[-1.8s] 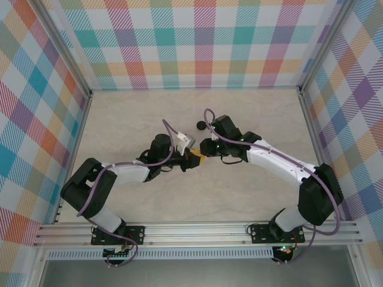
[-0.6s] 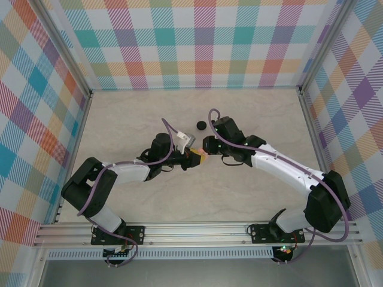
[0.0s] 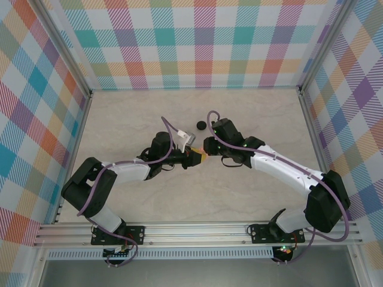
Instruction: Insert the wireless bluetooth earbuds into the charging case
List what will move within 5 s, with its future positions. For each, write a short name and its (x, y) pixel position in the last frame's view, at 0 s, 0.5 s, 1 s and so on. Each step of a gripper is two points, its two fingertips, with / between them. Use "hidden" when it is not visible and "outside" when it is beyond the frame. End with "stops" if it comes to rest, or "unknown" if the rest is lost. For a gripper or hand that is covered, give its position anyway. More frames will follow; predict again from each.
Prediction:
pink round charging case: (203, 152) (203, 152) (203, 152) (203, 152) (203, 152) (201, 151) (196, 150) (190, 148) (187, 151) stops
first pink earbud: (205, 153) hidden hidden hidden hidden hidden hidden (193, 148) (190, 150) stops
robot's left gripper: (203, 154)/(205, 156) (203, 154)/(205, 156) (204, 154)/(205, 155) (204, 153)/(205, 155) (203, 153)/(205, 154) (203, 153)/(205, 154) (198, 155)/(200, 156) (190, 152)/(192, 154) (187, 155)/(189, 156) stops
robot's right gripper: (206, 144)/(210, 144) (205, 146)/(209, 145) (203, 146)/(208, 146) (204, 145)/(208, 145) (204, 145)/(208, 145) (204, 146)/(209, 145) (209, 148)/(213, 148) (214, 167)/(218, 166) (211, 168)/(220, 165) (210, 169)/(218, 168) (211, 169)/(218, 168)

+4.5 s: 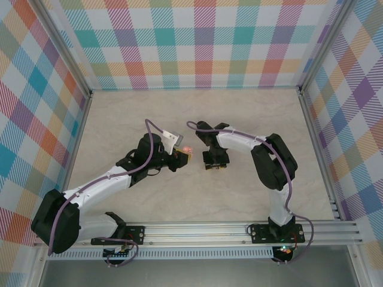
pink round charging case: (187, 150) (188, 151) (189, 152) (190, 154) (194, 156) (197, 154) (198, 154) (198, 153) (198, 152) stops
first pink earbud: (190, 150) (191, 151) (192, 151) (193, 153) (196, 157) (199, 155) (199, 155) hidden hidden hidden hidden
robot's left gripper: (187, 154)/(189, 156) (187, 154)/(189, 156) (187, 155)/(189, 156) (189, 158)/(191, 160) (193, 159)/(196, 160) (197, 155)/(199, 157) (198, 155)/(200, 157) (198, 155)/(200, 157) (198, 153)/(200, 155) stops
robot's right gripper: (210, 169)/(218, 168) (211, 169)/(218, 168) (211, 169)/(216, 168) (214, 163)/(218, 163) (205, 149)/(208, 149) (196, 146)/(200, 146) stops

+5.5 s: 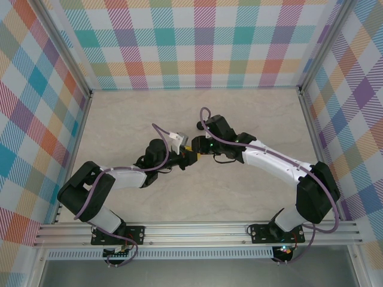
pink round charging case: (198, 149) (198, 145) (201, 143) (204, 147) (206, 149) (202, 149) (198, 149) hidden hidden (200, 155) (200, 155)
robot's left gripper: (198, 151)/(200, 153) (198, 148)/(200, 150) (201, 147)/(202, 149) (205, 148)/(205, 151) (207, 151)/(208, 154) (202, 148)/(204, 149) (198, 150)/(201, 150) (198, 156)/(202, 155) (182, 150)/(195, 149) (140, 139)/(157, 140) (129, 146)/(145, 146)
robot's right gripper: (194, 145)/(200, 145) (199, 143)/(207, 143) (217, 139)/(222, 139) (207, 142)/(210, 142) (206, 140)/(209, 140) (224, 142)/(229, 143) (229, 146)/(235, 146) (229, 147)/(235, 148) (238, 146)/(250, 147) (262, 145)/(276, 147) (257, 143)/(270, 144)

